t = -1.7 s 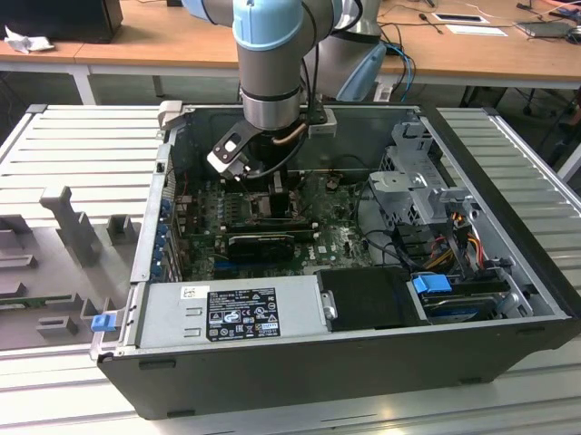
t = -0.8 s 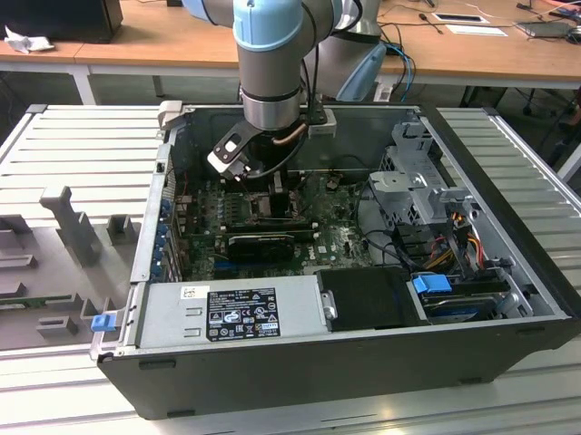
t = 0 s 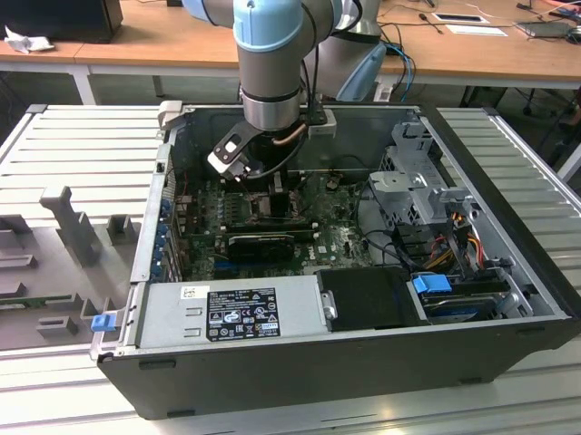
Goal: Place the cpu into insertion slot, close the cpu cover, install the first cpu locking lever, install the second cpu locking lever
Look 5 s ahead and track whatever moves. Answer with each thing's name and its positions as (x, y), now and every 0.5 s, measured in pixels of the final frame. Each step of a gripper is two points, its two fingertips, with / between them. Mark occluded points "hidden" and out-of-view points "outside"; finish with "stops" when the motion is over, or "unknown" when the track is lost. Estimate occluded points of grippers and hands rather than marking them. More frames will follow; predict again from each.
gripper: (278, 220)/(276, 200) (278, 220)/(276, 198) (278, 216)/(276, 197) (277, 210)/(276, 201) (276, 203)/(276, 203) (276, 202)/(276, 201) (278, 201)/(278, 201) stops

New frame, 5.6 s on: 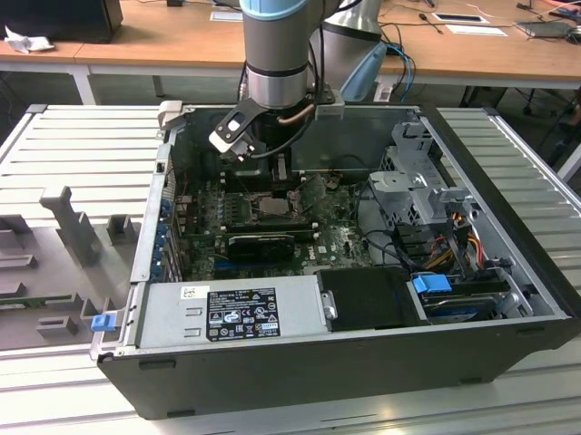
gripper: (279, 198)/(279, 198) (280, 197)/(279, 197) (280, 195)/(280, 194) (280, 193)/(280, 193) (280, 192)/(280, 192) (280, 192)/(280, 191) (280, 191)/(280, 191) (280, 190)/(280, 190) stops

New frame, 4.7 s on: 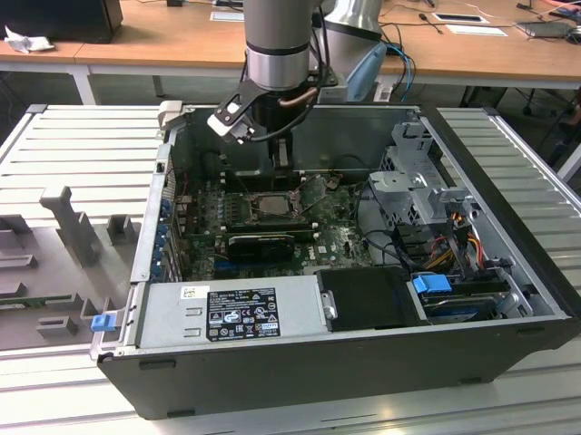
gripper: (280, 187)/(280, 187) (282, 186)/(282, 185) (284, 181)/(284, 181) (289, 181)/(289, 181) (295, 181)/(295, 180) (302, 181)/(302, 180) (307, 181)/(307, 180) (312, 181)/(312, 180) (316, 181)/(316, 180) (327, 181)/(327, 181) (334, 184)/(334, 183)

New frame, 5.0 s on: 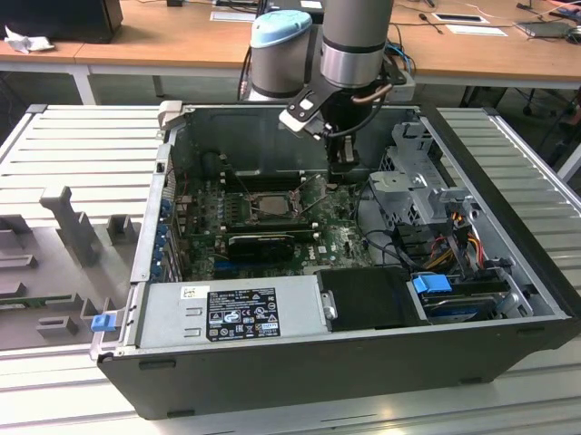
gripper: (334, 184)/(334, 183) (336, 188)/(336, 187) (330, 190)/(330, 190) (327, 190)/(326, 190) (325, 190)/(325, 190) (324, 190)/(324, 190) (321, 190)/(321, 190) stops

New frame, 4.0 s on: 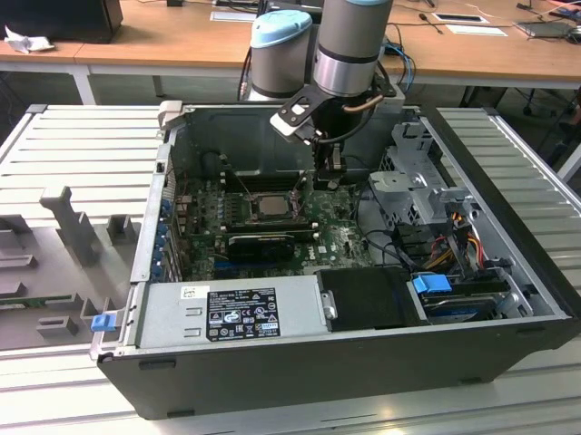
metal CPU socket cover: (301, 192) (301, 192) (300, 192) (299, 192) (299, 192) (298, 192) (297, 192) (296, 192) (295, 193) (289, 196) (284, 199)
gripper: (319, 190)/(319, 190) (319, 190)/(319, 190) (317, 190)/(317, 190) (317, 190)/(317, 190) (316, 190)/(316, 190) (316, 190)/(316, 190) (314, 190)/(314, 190) (312, 190)/(312, 190) (311, 190)/(310, 190) stops

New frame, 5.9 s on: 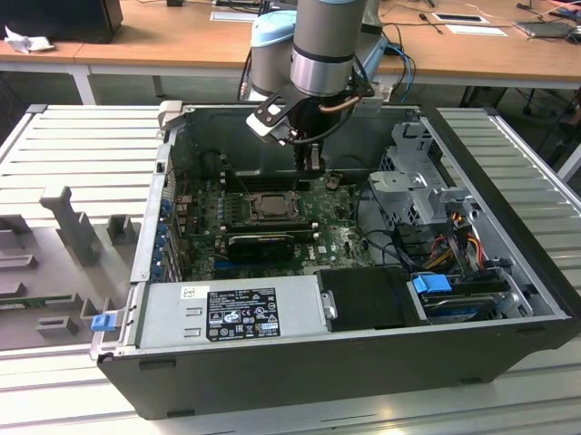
gripper: (302, 191)/(302, 190) (300, 191)/(300, 190) (299, 192)/(299, 192) (293, 195)/(293, 195) (283, 198)/(283, 198) (280, 199)/(280, 199) (273, 199)/(273, 199) (268, 199)/(268, 199) (268, 193)/(268, 193) (268, 188)/(268, 188) (268, 182)/(268, 181)

